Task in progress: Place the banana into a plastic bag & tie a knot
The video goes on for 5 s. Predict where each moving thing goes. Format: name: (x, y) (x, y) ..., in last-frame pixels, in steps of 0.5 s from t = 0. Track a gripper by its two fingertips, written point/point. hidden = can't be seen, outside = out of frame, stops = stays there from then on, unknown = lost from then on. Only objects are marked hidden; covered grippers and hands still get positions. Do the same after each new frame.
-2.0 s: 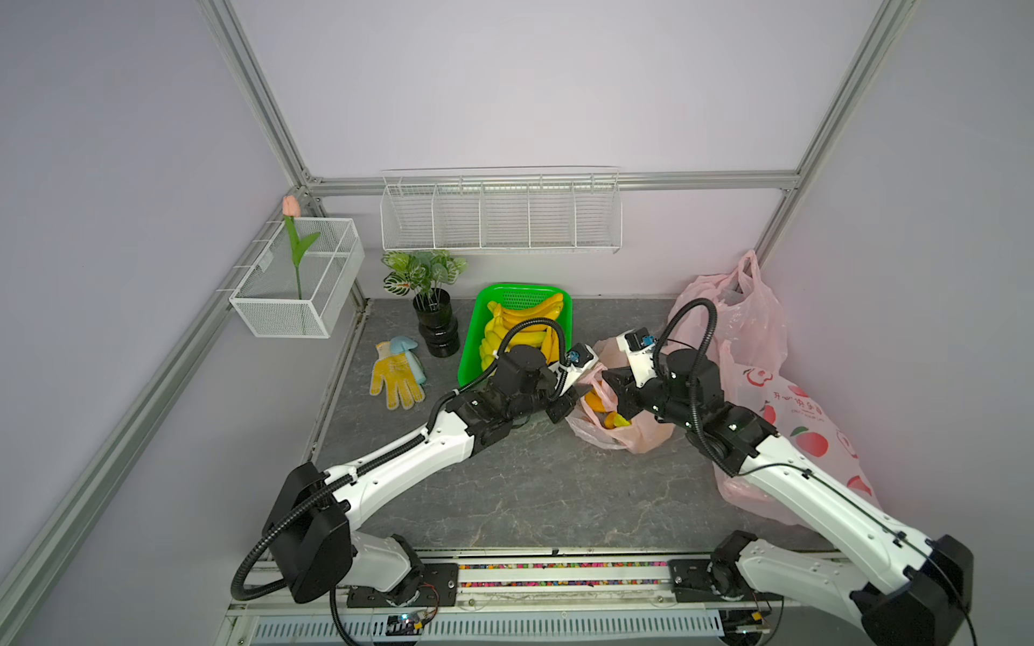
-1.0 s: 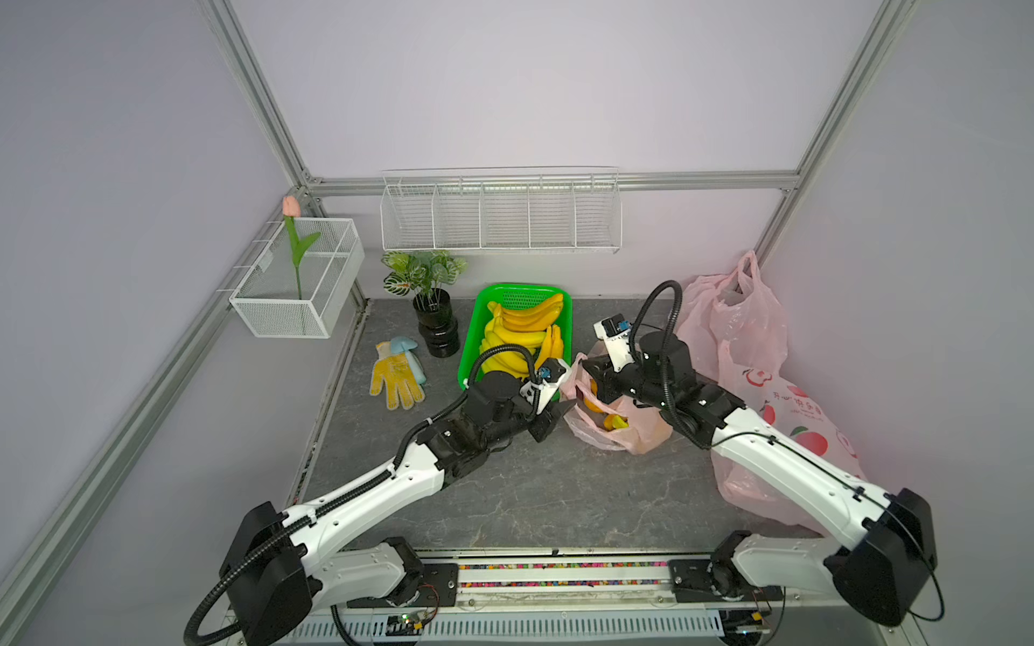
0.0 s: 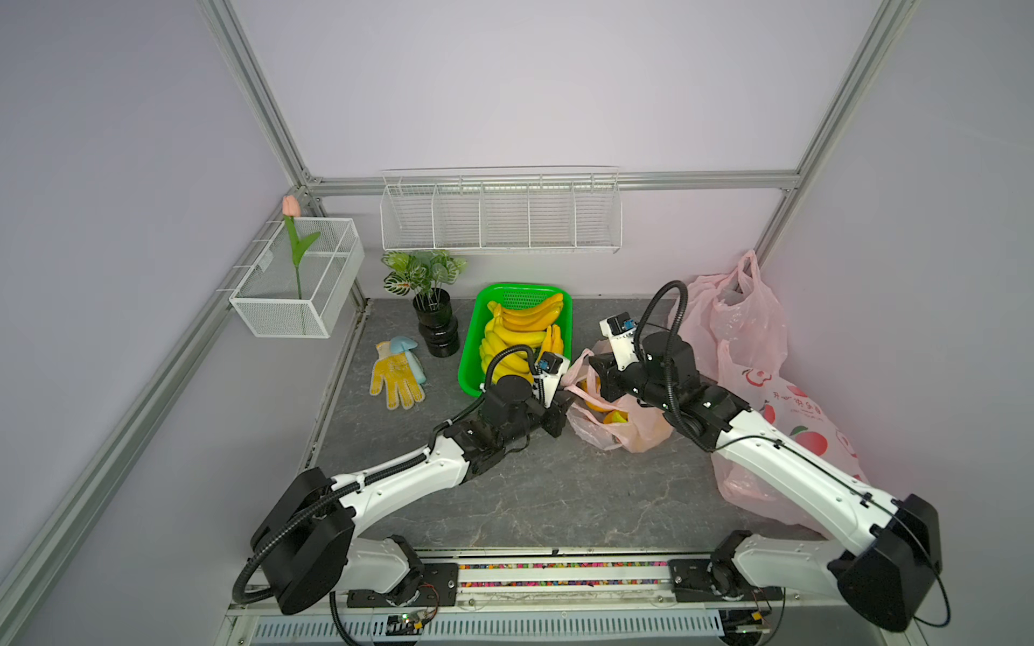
pink plastic bag: (620, 401) (618, 399) (616, 397) (619, 396) (620, 395) (625, 390) (632, 384) stops
robot's left gripper: (574, 390)/(577, 393) (572, 360)/(574, 361) (581, 359)/(586, 361) (597, 355)/(601, 357) (604, 360)/(608, 361) (598, 360)/(602, 361) (583, 368)/(598, 378) (585, 379)/(596, 400) (604, 363)/(615, 403) (611, 376)/(615, 402) (618, 391)/(619, 399)
robot's right gripper: (590, 356)/(591, 356) (602, 367)/(603, 366) (608, 383)/(609, 382) (609, 383)/(610, 383) (586, 407)/(588, 405) (597, 403)/(600, 400) (605, 401)/(609, 398) stops

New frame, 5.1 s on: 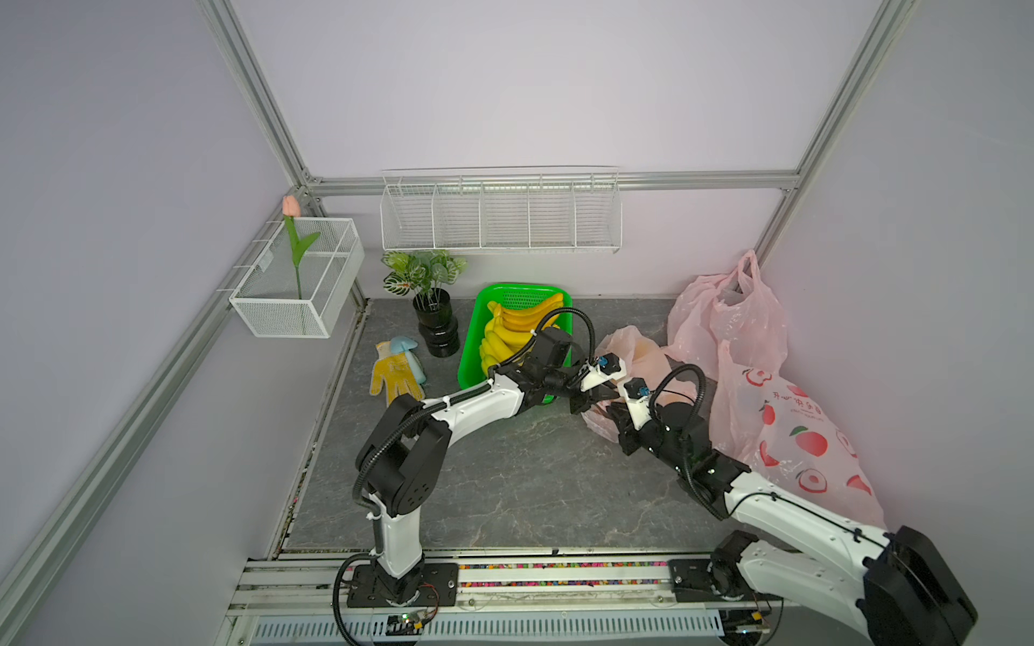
robot's right gripper: (606, 405)/(611, 402) (616, 404)/(634, 393) (618, 391)/(644, 376) (604, 362)/(621, 354) (617, 369)/(626, 367) (616, 381)/(625, 377) (618, 404)/(635, 395) (609, 403)/(627, 389) (612, 409)/(623, 401) stops

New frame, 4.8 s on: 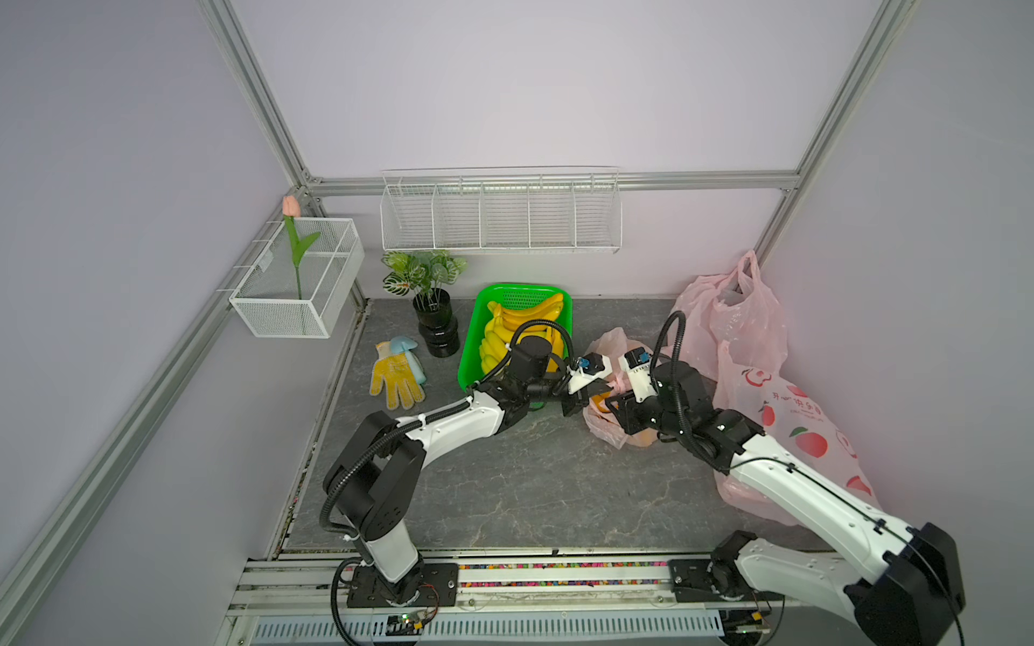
robot's right gripper: (605, 399)/(616, 395) (605, 430)/(617, 424) (602, 417)/(616, 412) (612, 394)/(626, 389) (609, 394)/(622, 388) (617, 399)/(635, 391) (611, 390)/(634, 376) (606, 395)/(628, 379) (600, 407)/(623, 388) stops

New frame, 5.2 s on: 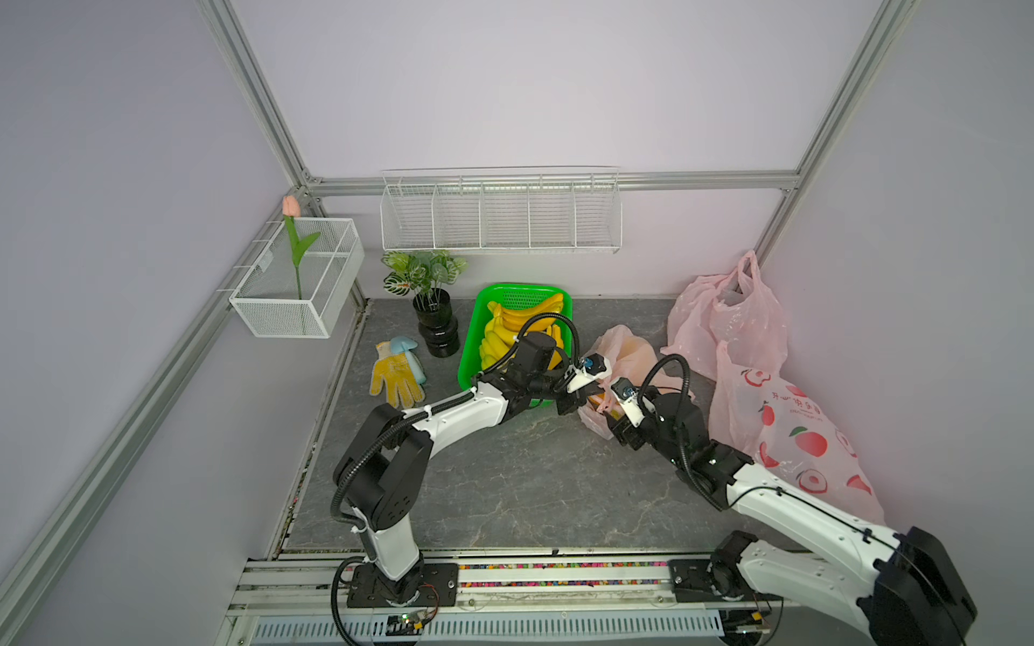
robot's left gripper: (604, 390)/(604, 390) (603, 393)/(603, 393) (603, 392)/(603, 394) (599, 380)/(603, 399) (593, 349)/(607, 388) (597, 352)/(610, 382) (593, 323)/(607, 346) (609, 371)/(614, 386) (610, 405)/(614, 419) (628, 410)/(633, 422) (618, 404)/(627, 421)
robot's right gripper: (604, 409)/(630, 386) (603, 405)/(623, 387) (611, 395)/(617, 390) (618, 387)/(621, 385) (618, 386)/(620, 384) (622, 388)/(625, 386) (619, 392)/(621, 390) (628, 390)/(631, 388) (630, 388)/(632, 386) (627, 380)/(628, 379) (626, 379)/(627, 378)

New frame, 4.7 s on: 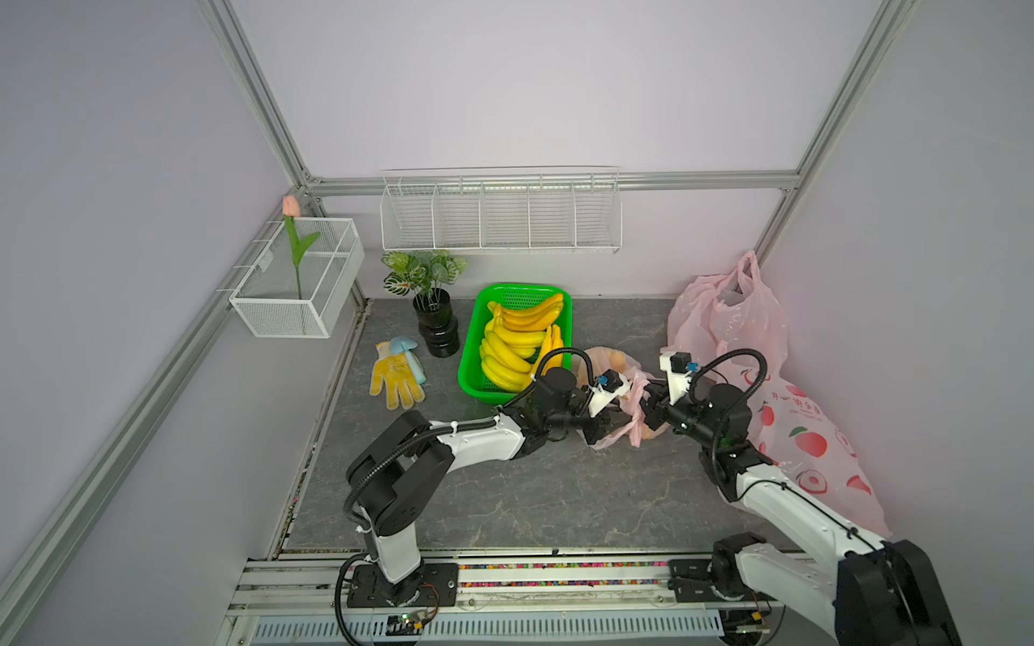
yellow banana: (614, 412) (614, 412) (610, 413) (605, 413) (603, 414) (603, 415) (604, 416) (604, 417) (596, 418) stops
robot's left gripper: (628, 409)/(633, 421) (616, 399)/(626, 417) (602, 388)/(614, 408) (599, 348)/(611, 365) (603, 391)/(609, 405) (619, 397)/(623, 407) (627, 399)/(632, 411) (612, 390)/(620, 405) (586, 366)/(597, 380) (598, 375)/(605, 388) (609, 379)/(615, 392)

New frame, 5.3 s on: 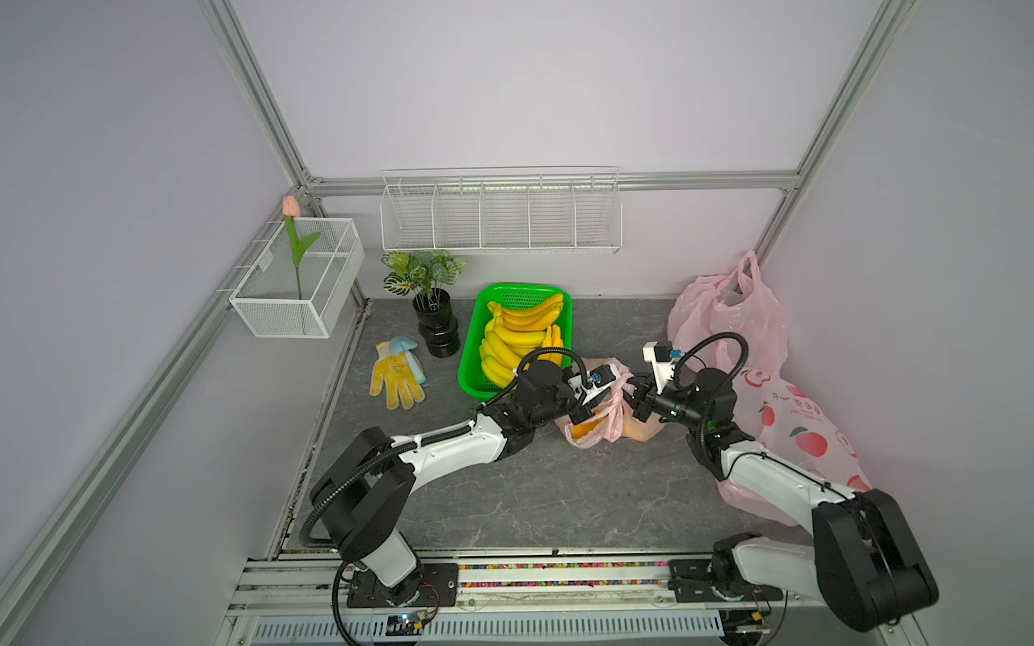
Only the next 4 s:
robot's left gripper: (607, 377)/(612, 387) (608, 385)/(608, 385) (601, 375)/(602, 376) (597, 369)/(597, 370) (597, 369)/(597, 369) (597, 368)/(598, 369) (597, 368)/(598, 368) (592, 364)/(592, 365) (582, 362)/(582, 362)
robot's right gripper: (609, 375)/(610, 374) (607, 378)/(608, 377) (613, 380)/(629, 371) (599, 405)/(617, 393) (624, 402)/(650, 394) (596, 412)/(612, 405) (582, 398)/(597, 393) (601, 394)/(602, 394) (646, 399)/(647, 398)

